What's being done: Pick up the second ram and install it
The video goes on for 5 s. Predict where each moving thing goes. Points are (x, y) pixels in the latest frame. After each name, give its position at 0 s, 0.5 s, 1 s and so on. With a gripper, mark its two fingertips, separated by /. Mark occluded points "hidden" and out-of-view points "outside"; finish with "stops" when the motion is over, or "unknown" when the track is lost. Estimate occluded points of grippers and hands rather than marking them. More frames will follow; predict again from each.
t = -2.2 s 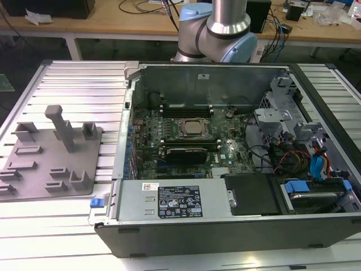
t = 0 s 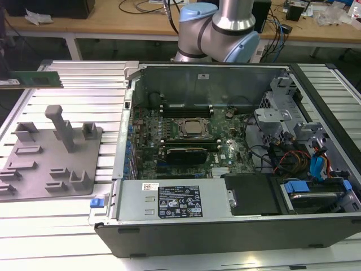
green RAM stick: (11, 80) (34, 80) (58, 80) (85, 82) (111, 83) (136, 86) (157, 88) (172, 89) (177, 91) (180, 94) (188, 96)
gripper: (12, 88)/(12, 88) (33, 88)/(33, 88) (60, 88)/(60, 88) (89, 88)/(89, 88) (109, 89)/(109, 89) (136, 94)/(136, 94) (154, 94)/(154, 94) (167, 95)/(167, 95) (170, 97)/(170, 97) (174, 98)/(174, 98) (186, 102)/(186, 102)

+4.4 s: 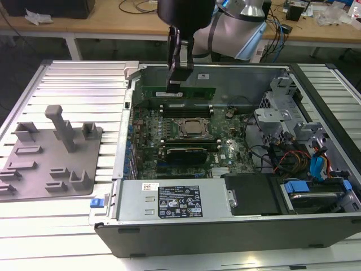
green RAM stick: (178, 93) (186, 95) (194, 98) (194, 101) (193, 105) (193, 109) (192, 112) (192, 112) (192, 112) (192, 113) (192, 115)
gripper: (172, 98)/(172, 98) (183, 101)/(183, 101) (187, 102)/(187, 102) (187, 107)/(187, 107) (186, 111)/(186, 111) (186, 114)/(186, 114) (186, 115)/(186, 115) (186, 115)/(186, 115) (186, 115)/(186, 115) (186, 116)/(186, 116) (186, 119)/(186, 119)

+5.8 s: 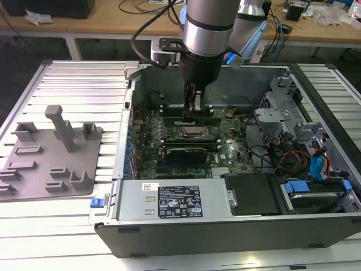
green RAM stick: (192, 122) (192, 125) (192, 127) (192, 130) (192, 133) (192, 135) (192, 136) stops
gripper: (186, 125)/(186, 125) (188, 128)/(188, 128) (187, 132)/(187, 132) (186, 134)/(186, 134) (186, 137)/(186, 137) (185, 139)/(185, 139) stops

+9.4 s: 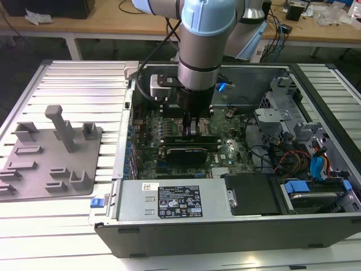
gripper: (185, 144)/(185, 144) (185, 145)/(185, 145) (185, 144)/(185, 146) (185, 137)/(186, 140) (186, 134)/(186, 136) (186, 135)/(186, 135) (193, 135)/(193, 135) (193, 135)/(193, 135) (193, 135)/(193, 135) (195, 135)/(195, 135) (210, 134)/(210, 134)

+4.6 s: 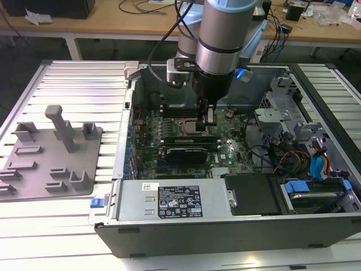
gripper: (197, 135)/(197, 135) (211, 134)/(211, 134) (213, 137)/(213, 137) (213, 138)/(213, 138) (214, 139)/(214, 139) (214, 141)/(214, 141) (213, 141)/(213, 141) (214, 139)/(214, 139) (216, 132)/(216, 132) (206, 132)/(206, 132) (191, 133)/(191, 133)

